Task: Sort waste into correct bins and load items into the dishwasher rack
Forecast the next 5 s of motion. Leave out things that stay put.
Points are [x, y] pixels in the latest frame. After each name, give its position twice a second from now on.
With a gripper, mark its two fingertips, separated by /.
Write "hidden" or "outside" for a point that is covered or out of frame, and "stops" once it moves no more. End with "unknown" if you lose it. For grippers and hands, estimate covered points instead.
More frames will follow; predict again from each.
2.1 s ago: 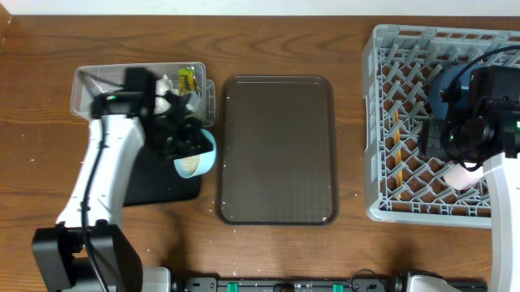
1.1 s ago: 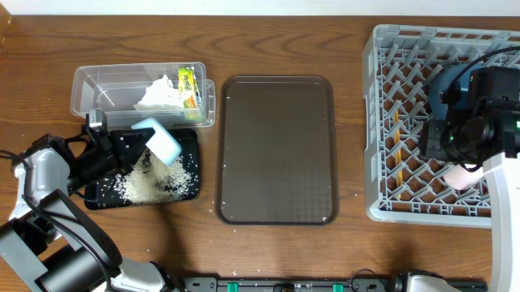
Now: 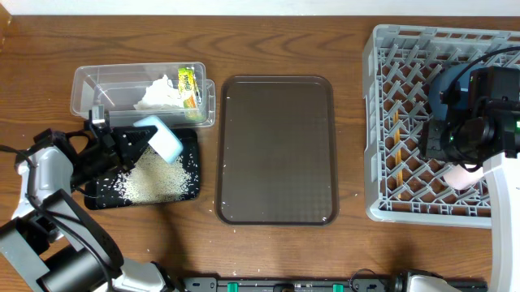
small light blue bowl: [158, 140] [213, 149] [296, 180] [287, 183] [282, 186] [296, 190] [296, 187] [326, 153] [362, 111] [398, 69] hidden
robot's left gripper: [156, 129]/[155, 129] [227, 147]/[228, 147] [293, 166]/[295, 167] [247, 161]/[259, 162] [172, 174]/[195, 167] stops
robot's right gripper: [420, 145]/[445, 149] [419, 145]/[444, 149] [419, 146]/[444, 151] [384, 140]/[409, 142] [316, 153]/[335, 149] [299, 186]/[304, 184] [306, 165]/[317, 162] [314, 171]/[326, 167] [324, 168]/[324, 168] [448, 73]/[448, 73] [479, 77]/[479, 77]

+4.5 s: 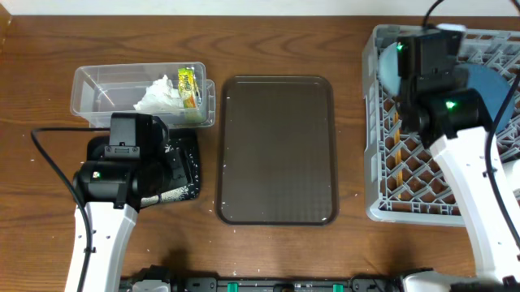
small light blue bowl: [398, 69] hidden hidden hidden hidden [404, 104] stops
robot's left gripper: [169, 174]/[193, 167] [169, 174]/[193, 167] [169, 174]/[193, 167] [169, 174]/[193, 167] [169, 174]/[193, 167] [167, 174]/[194, 167] [165, 184]/[199, 177] [155, 195]/[194, 190] [146, 203]/[188, 202] stops
robot's right gripper: [448, 73]/[448, 73] [479, 77]/[479, 77] [463, 90]/[463, 90] [459, 100]/[460, 100] [404, 118]/[421, 120] [397, 110]/[426, 119] [396, 137]/[437, 149] [398, 158]/[443, 166] [392, 189]/[436, 196] [392, 190]/[436, 197] [380, 175]/[426, 168]

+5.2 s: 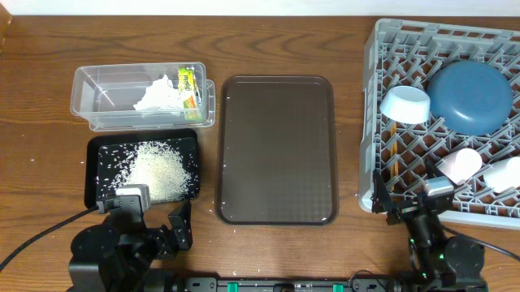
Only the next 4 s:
robot's left gripper: [147, 203]/[189, 203] [147, 203]/[189, 203] [147, 203]/[189, 203] [147, 203]/[189, 203] [153, 181]/[193, 183] [158, 164]/[197, 167] stops

